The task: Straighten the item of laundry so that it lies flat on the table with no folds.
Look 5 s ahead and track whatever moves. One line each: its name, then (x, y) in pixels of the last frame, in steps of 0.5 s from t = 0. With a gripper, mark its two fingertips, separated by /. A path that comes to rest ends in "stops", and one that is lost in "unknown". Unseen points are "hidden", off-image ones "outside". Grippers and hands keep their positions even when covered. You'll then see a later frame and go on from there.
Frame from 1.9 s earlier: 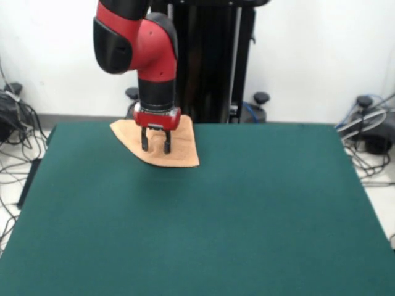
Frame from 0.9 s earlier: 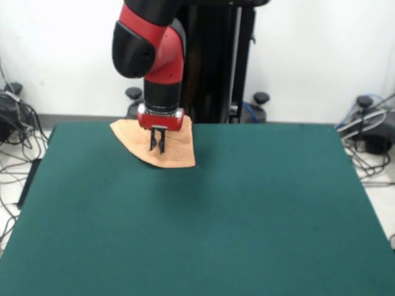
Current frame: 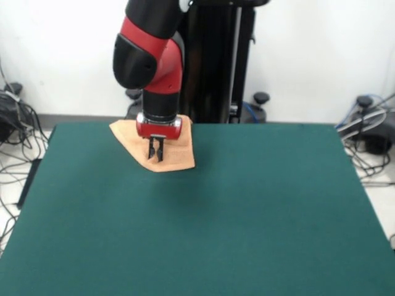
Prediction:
orange towel: (158, 141) (158, 141) (157, 141) (157, 141) (158, 142) (160, 145) (162, 152) (162, 160) (163, 167) (173, 173) (184, 176)
gripper: (156, 160)/(156, 160) (155, 161)/(155, 161) (154, 163)/(154, 163) (154, 163)/(154, 163) (156, 164)/(156, 164) (162, 167)/(162, 167) (174, 177)/(174, 177) (175, 184)/(175, 184) (172, 192)/(172, 192) (196, 203)/(196, 203) (222, 207)/(222, 207)

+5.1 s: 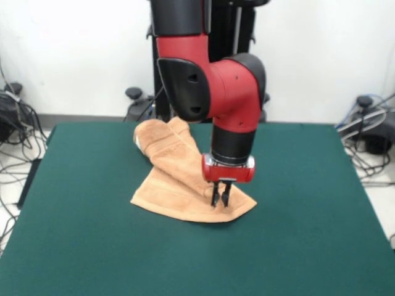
gripper: (222, 207)/(222, 207) (217, 208)/(216, 208) (222, 205)/(222, 205) (236, 202)/(236, 202) (235, 204)/(235, 204) (237, 208)/(219, 206) (233, 205)/(215, 203) (192, 162)/(173, 156) (162, 155)/(144, 149) (176, 171)/(159, 167) (191, 186)/(173, 185)

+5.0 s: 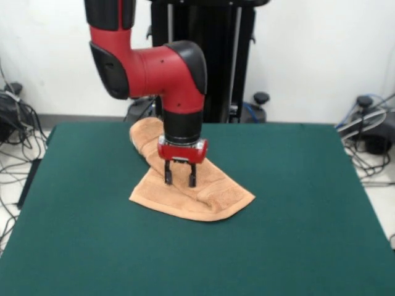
gripper: (191, 186)/(173, 185) (189, 188)/(172, 188) (177, 180)/(160, 178) (160, 172)/(143, 170) (177, 173)/(159, 173) (181, 176)/(164, 177) (178, 180)/(161, 181) (178, 177)/(161, 178) (175, 173)/(157, 175) (182, 179)/(166, 181) (184, 178)/(168, 181)

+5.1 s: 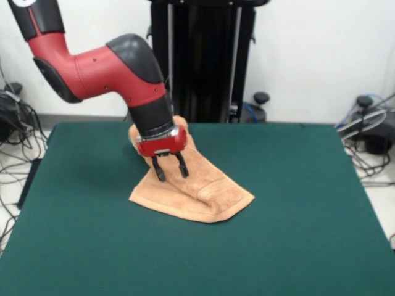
gripper: (184, 177)/(167, 180) (177, 175)/(159, 179) (171, 174)/(153, 178) (176, 180)/(159, 184) (180, 179)/(164, 185) (177, 177)/(161, 184) (157, 175)/(140, 180) (160, 179)/(144, 184) (163, 187)/(147, 192) (161, 184)/(145, 190) (148, 182)/(131, 188)

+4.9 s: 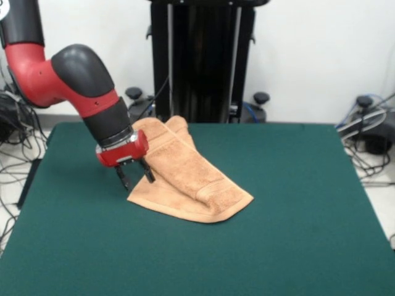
gripper: (150, 183)/(133, 189) (140, 182)/(123, 187) (145, 188)/(129, 193) (144, 188)/(128, 193) (142, 187)/(128, 193) (143, 185)/(128, 192) (146, 184)/(130, 192) (148, 184)/(132, 194) (149, 186)/(133, 196) stops

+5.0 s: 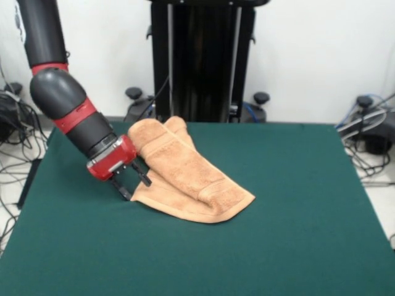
orange towel: (183, 175) (183, 175) (183, 175) (184, 174) (184, 174) (185, 173) (185, 173) (185, 173) (186, 173) (188, 175) (191, 180)
gripper: (147, 186)/(133, 197) (147, 186)/(133, 198) (145, 185)/(133, 197) (143, 184)/(133, 195) (157, 170)/(149, 182) (169, 164)/(162, 175) (174, 165)/(163, 175) (176, 166)/(164, 176) (176, 167)/(164, 176) (181, 175)/(167, 184) (188, 186)/(173, 196)

